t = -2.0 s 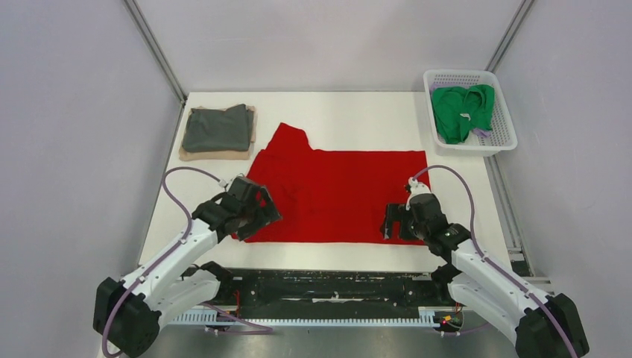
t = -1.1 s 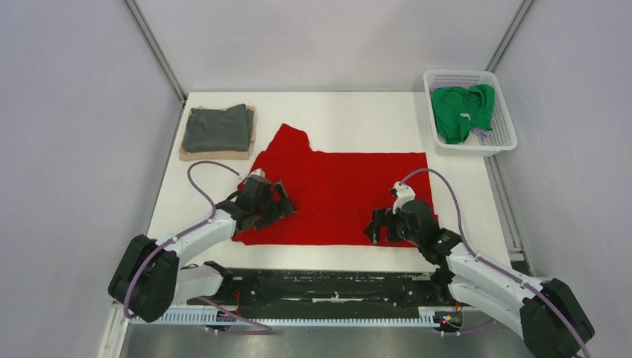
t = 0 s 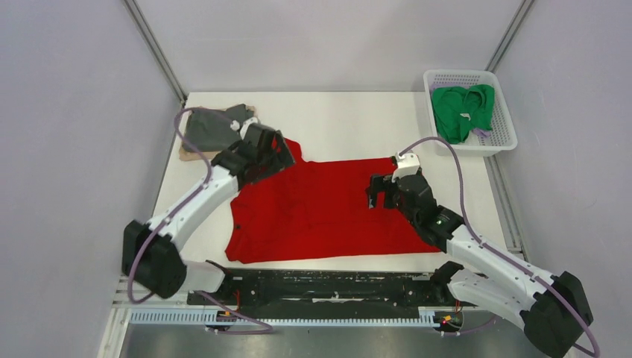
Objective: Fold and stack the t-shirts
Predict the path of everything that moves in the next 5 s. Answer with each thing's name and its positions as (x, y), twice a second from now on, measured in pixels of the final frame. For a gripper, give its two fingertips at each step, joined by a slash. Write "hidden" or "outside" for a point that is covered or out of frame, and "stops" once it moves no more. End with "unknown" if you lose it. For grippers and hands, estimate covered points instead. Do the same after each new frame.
robot's left gripper: (266, 173)/(291, 161) (269, 130)/(291, 122) (273, 138)/(288, 135) (279, 141)/(283, 140) (276, 147)/(276, 147) (278, 150)/(278, 150) (281, 153)/(281, 153) (281, 152)/(281, 152) (280, 153)/(280, 153) (278, 162)/(278, 162) (272, 179)/(272, 179)
robot's right gripper: (367, 188)/(395, 183) (386, 177)/(414, 177) (388, 181)/(417, 181) (390, 182)/(418, 182) (396, 171)/(425, 174) (399, 148)/(424, 150) (403, 153)/(422, 154) (412, 158)/(420, 159) (414, 161)/(414, 161) (417, 165)/(417, 165) (416, 173)/(416, 173)

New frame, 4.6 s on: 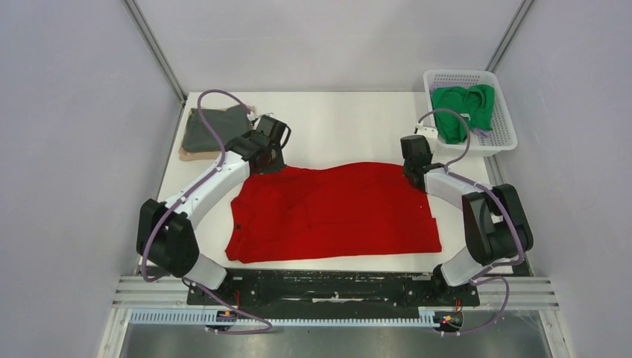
robot's left gripper: (277, 167)/(277, 167) (271, 184)/(271, 184) (263, 205)/(263, 205) (262, 239)/(283, 235) (278, 216)/(304, 211) (297, 229)/(321, 226) (308, 236)/(331, 238) (295, 218)/(320, 215) (322, 237)/(344, 240) (299, 215)/(323, 215) (291, 195)/(313, 183)
robot's right gripper: (417, 167)/(417, 167) (417, 174)/(417, 174) (418, 177)/(418, 177) (421, 198)/(448, 200) (395, 184)/(423, 185) (381, 203)/(406, 201) (408, 205)/(437, 209) (400, 188)/(428, 190) (389, 188)/(417, 187) (381, 192)/(406, 189) (375, 201)/(399, 198)

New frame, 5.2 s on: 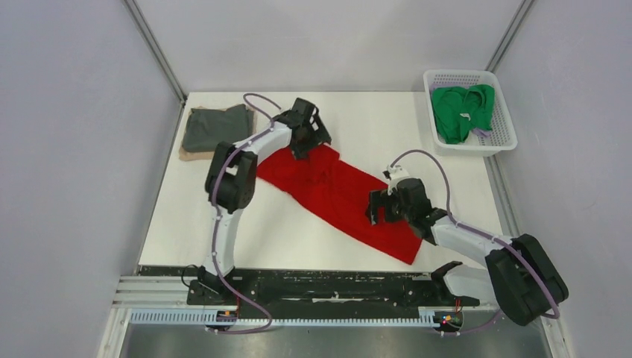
red t-shirt: (342, 196) (335, 183) (334, 180) (334, 180) (334, 180) (335, 180) (336, 182) (337, 183) (338, 183) (338, 181) (336, 168)
robot's left gripper: (308, 156)/(329, 144) (350, 119)/(365, 108) (352, 116)/(369, 107) (324, 172)/(349, 170) (298, 255)/(323, 257) (308, 267)/(326, 267) (312, 266)/(322, 266) (315, 264)/(319, 264) (314, 263)/(314, 263) (327, 258)/(327, 258) (322, 202)/(322, 202)
robot's right gripper: (365, 213)/(389, 206) (344, 249)/(359, 230) (354, 246)/(370, 228) (365, 253)/(377, 244) (372, 251)/(377, 248) (378, 251)/(379, 250) (380, 253)/(380, 252) (382, 255)/(382, 255) (385, 260)/(386, 259) (375, 248)/(376, 248) (371, 207)/(372, 207)

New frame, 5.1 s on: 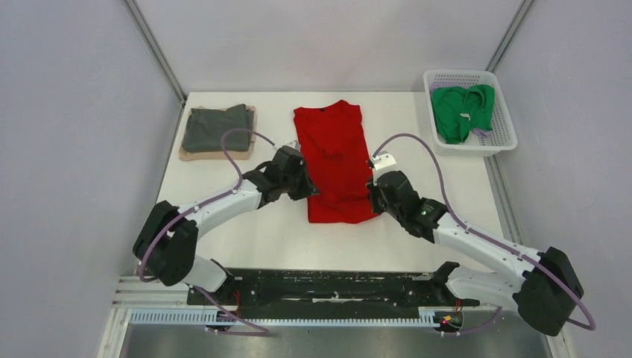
red t-shirt: (335, 163) (336, 158) (335, 156) (335, 155) (335, 155) (335, 155) (334, 164) (331, 177) (328, 170) (327, 166) (327, 164)
robot's left gripper: (318, 191)/(318, 191) (311, 171)/(311, 171) (303, 165)/(311, 162) (290, 162)/(313, 153) (290, 206)/(314, 198) (307, 203)/(316, 200) (314, 207)/(314, 207) (313, 221)/(313, 221) (299, 194)/(299, 194) (292, 168)/(292, 168) (295, 155)/(295, 155)
robot's right gripper: (370, 194)/(370, 194) (367, 165)/(367, 165) (362, 156)/(366, 154) (351, 163)/(374, 155) (369, 194)/(391, 193) (370, 196)/(377, 197) (376, 205)/(376, 205) (376, 210)/(377, 210) (369, 175)/(369, 175) (359, 143)/(359, 143) (359, 135)/(359, 135)

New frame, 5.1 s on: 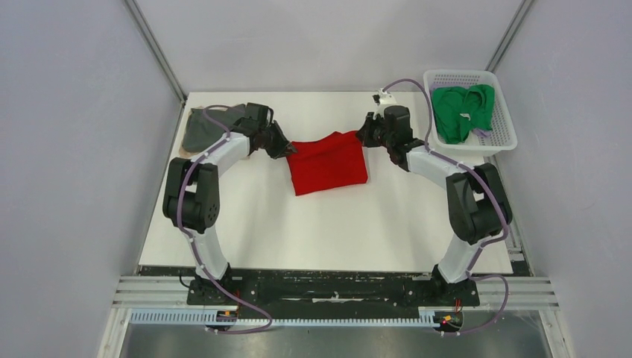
red t-shirt: (327, 163) (325, 161) (325, 161) (325, 162) (324, 163) (321, 194) stops
robot's left gripper: (296, 151)/(296, 151) (285, 154)/(297, 144) (285, 143)/(303, 128) (299, 138)/(317, 125) (293, 147)/(312, 133) (290, 173)/(310, 160) (294, 174)/(314, 163) (302, 209)/(320, 198) (292, 206)/(312, 195) (272, 188)/(296, 179) (273, 203)/(297, 195)
robot's right gripper: (358, 133)/(359, 133) (346, 128)/(358, 127) (340, 139)/(359, 135) (326, 141)/(343, 137) (322, 135)/(338, 133) (333, 168)/(351, 164) (322, 193)/(335, 180) (336, 221)/(345, 215) (339, 214)/(343, 213) (343, 178)/(361, 169) (376, 186)/(402, 183)

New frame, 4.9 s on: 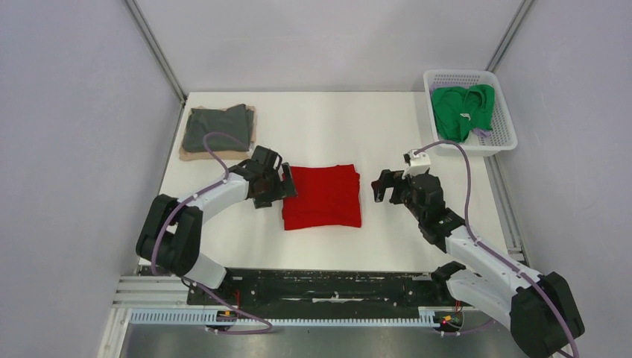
red t-shirt: (322, 197) (322, 197) (313, 184) (293, 160) (253, 130) (238, 113) (234, 104) (230, 109) (223, 118) stops
robot's left gripper: (272, 203)/(296, 195) (286, 198)/(302, 193) (296, 190)/(296, 190) (273, 141)/(273, 141) (242, 112)/(242, 112) (232, 94)/(232, 94) (230, 86)/(230, 86) (220, 91)/(220, 91) (203, 101)/(203, 101) (179, 103)/(203, 107) (187, 108)/(212, 107)
robot's right gripper: (373, 182)/(399, 179) (385, 194)/(412, 193) (394, 192)/(423, 194) (400, 192)/(428, 194) (401, 192)/(430, 195) (402, 194)/(431, 197) (403, 197)/(432, 200) (405, 202)/(434, 204) (407, 203)/(436, 204) (409, 197)/(438, 199) (408, 196)/(438, 198)

